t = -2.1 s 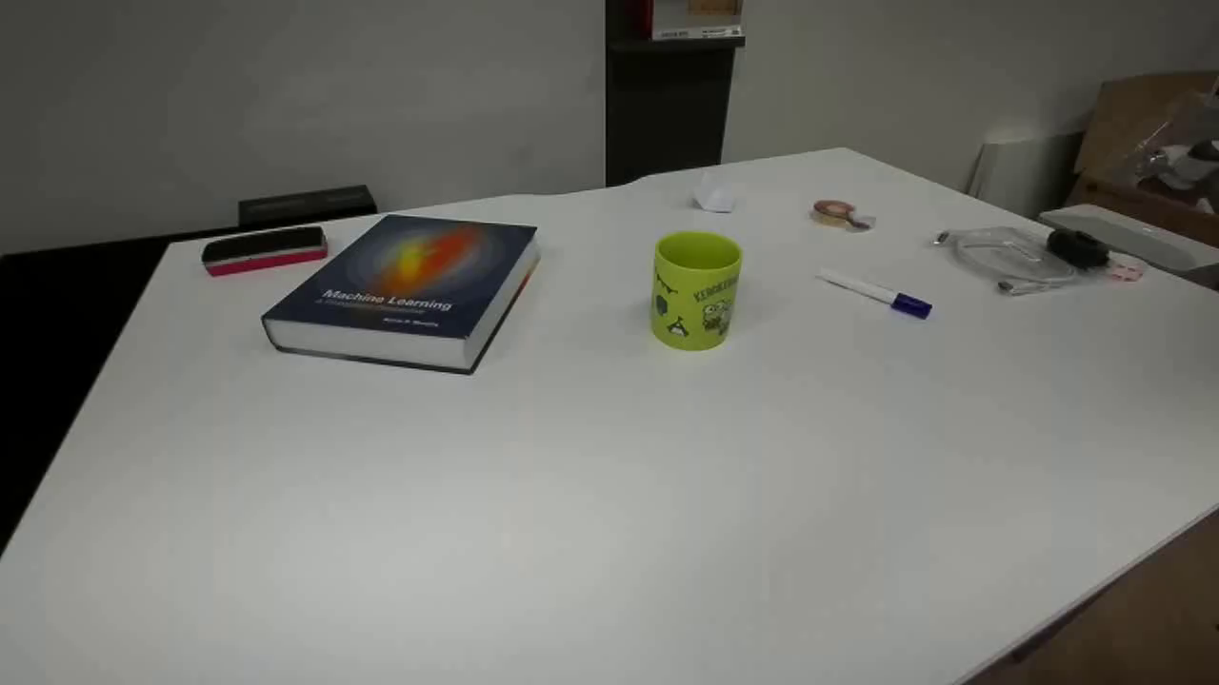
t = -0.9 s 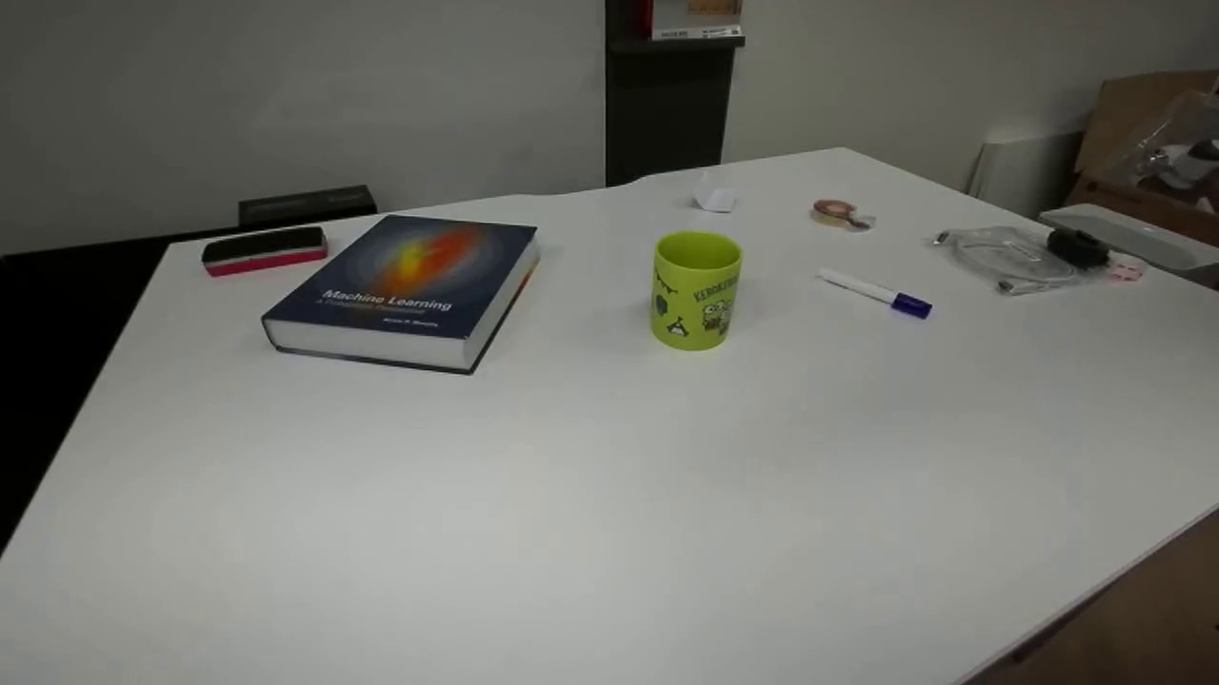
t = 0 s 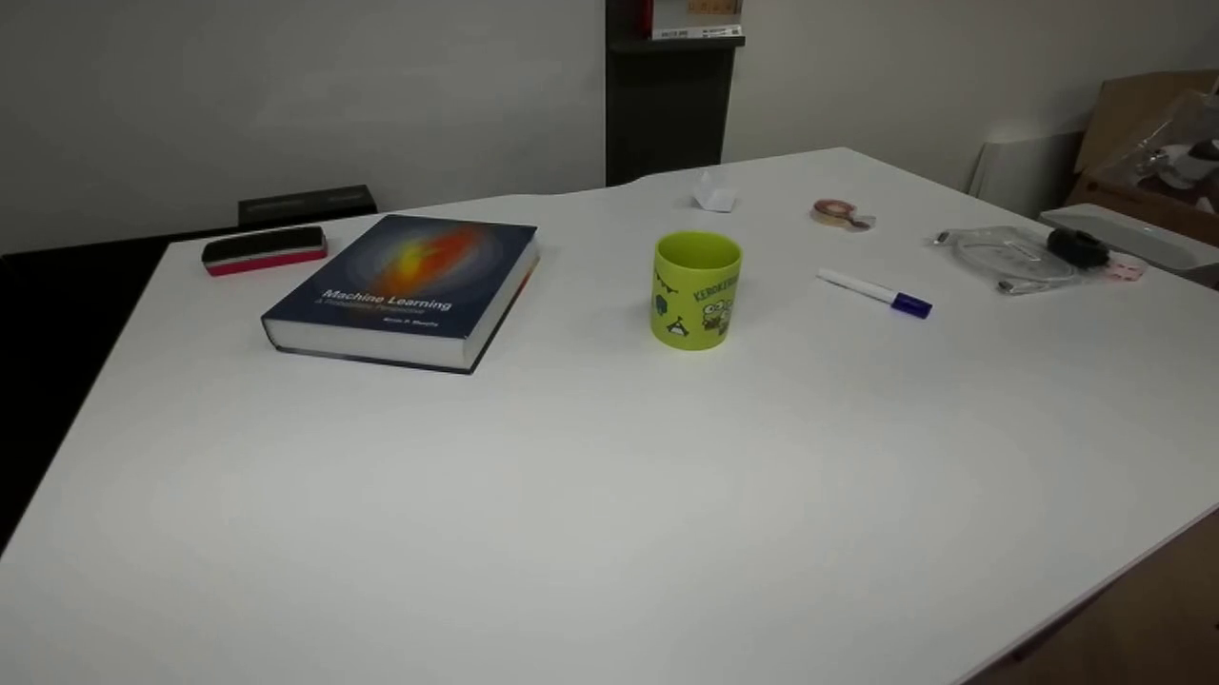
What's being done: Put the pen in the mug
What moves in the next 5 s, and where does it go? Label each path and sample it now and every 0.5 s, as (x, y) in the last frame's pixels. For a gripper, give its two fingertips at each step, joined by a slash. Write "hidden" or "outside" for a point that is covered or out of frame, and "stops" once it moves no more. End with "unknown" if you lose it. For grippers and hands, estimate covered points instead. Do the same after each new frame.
gripper: outside outside outside outside (1186, 12)/(1134, 5) (1171, 15)/(1120, 11) (1049, 65)/(1003, 71) (982, 129)/(931, 146) (985, 137)/(941, 162) (950, 211)/(917, 240) (936, 229)/(907, 259)

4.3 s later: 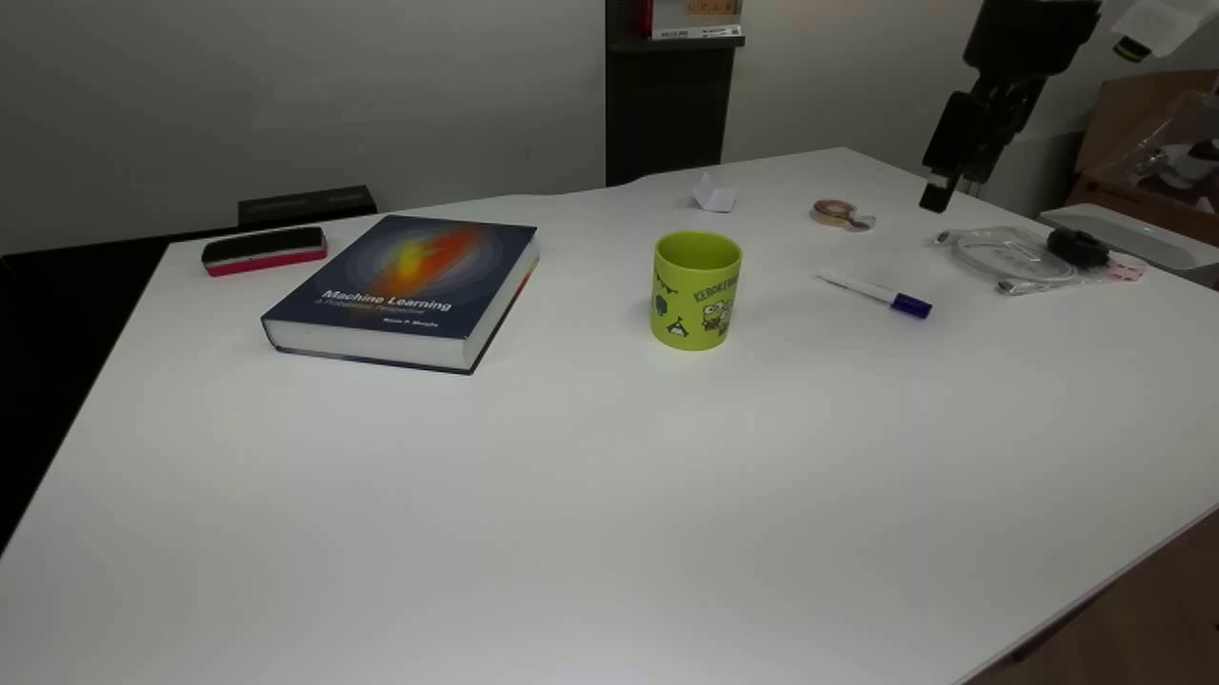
white marker pen with blue cap: (874, 293) (874, 293) (874, 293) (874, 293) (874, 293) (882, 290) (927, 199) (981, 85) (869, 72) (789, 120) (784, 151)
gripper: (973, 176)/(934, 203) (935, 231)/(907, 261) (930, 233)/(899, 266) (896, 261)/(863, 293) (875, 278)/(855, 297) (866, 282)/(860, 287) (911, 239)/(905, 244) (955, 98)/(952, 101) (827, 89)/(825, 92) (758, 133)/(756, 137) (764, 176)/(762, 180)

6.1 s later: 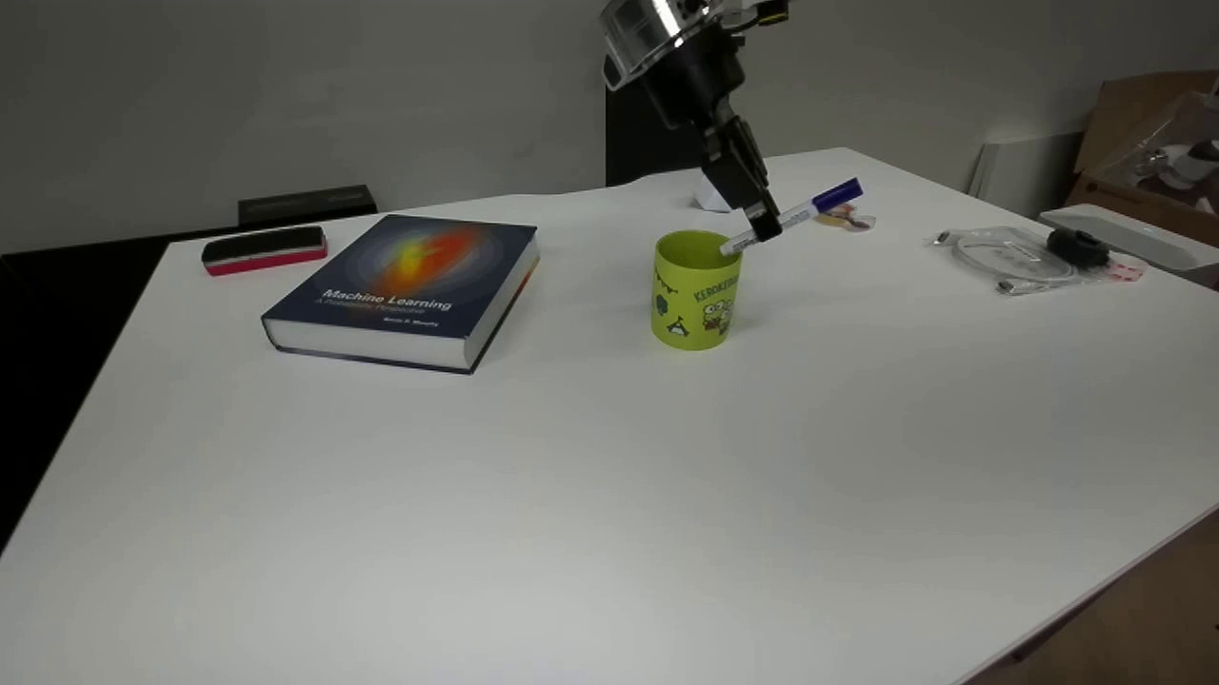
white marker pen with blue cap: (792, 217) (787, 209) (743, 205) (746, 188) (749, 171) (768, 168) (775, 228) (770, 228) (761, 228) (748, 241) (745, 244)
gripper: (771, 231)/(770, 237) (769, 223)/(770, 229) (721, 219)/(722, 225) (695, 215)/(696, 221) (725, 185)/(725, 190) (747, 178)/(747, 183) (754, 241)/(755, 247) (751, 244)/(751, 250) (741, 241)/(742, 247) (732, 237)/(732, 257) (724, 209)/(722, 237)

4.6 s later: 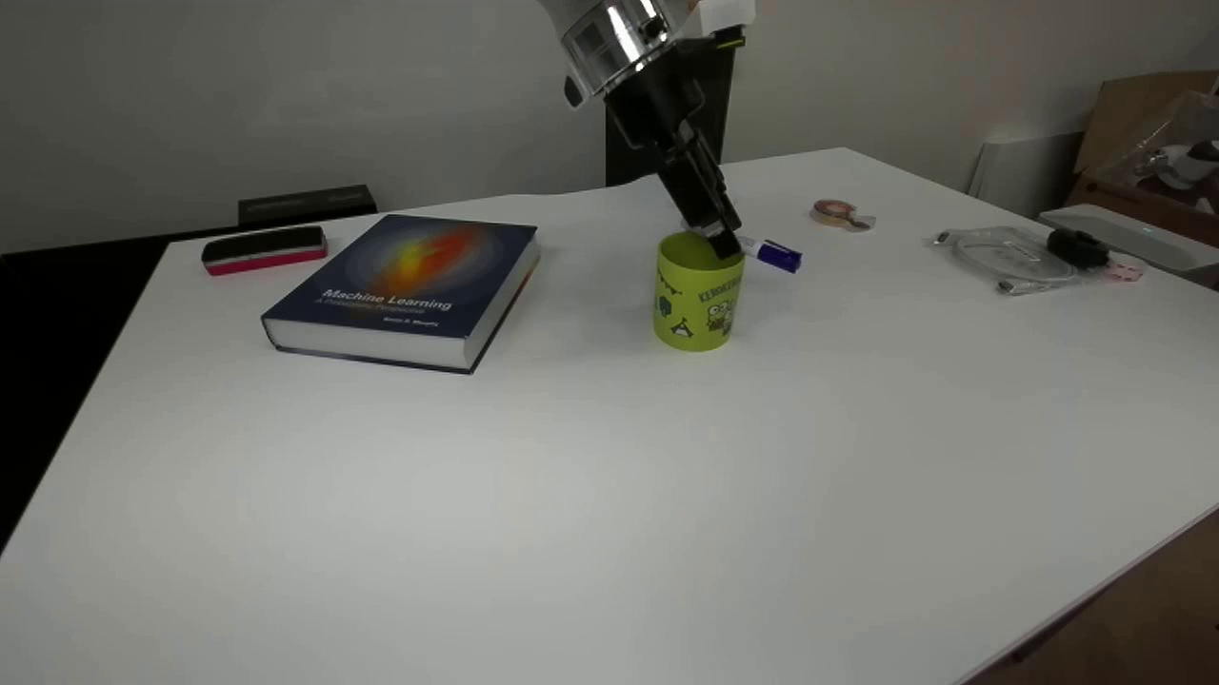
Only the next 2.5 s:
white marker pen with blue cap: (745, 244) (745, 244) (745, 244) (743, 245) (723, 261) (702, 278)
gripper: (730, 232)/(730, 255) (723, 205)/(721, 234) (717, 204)/(714, 233) (714, 216)/(710, 244) (693, 241)/(690, 269) (693, 240)/(692, 267)

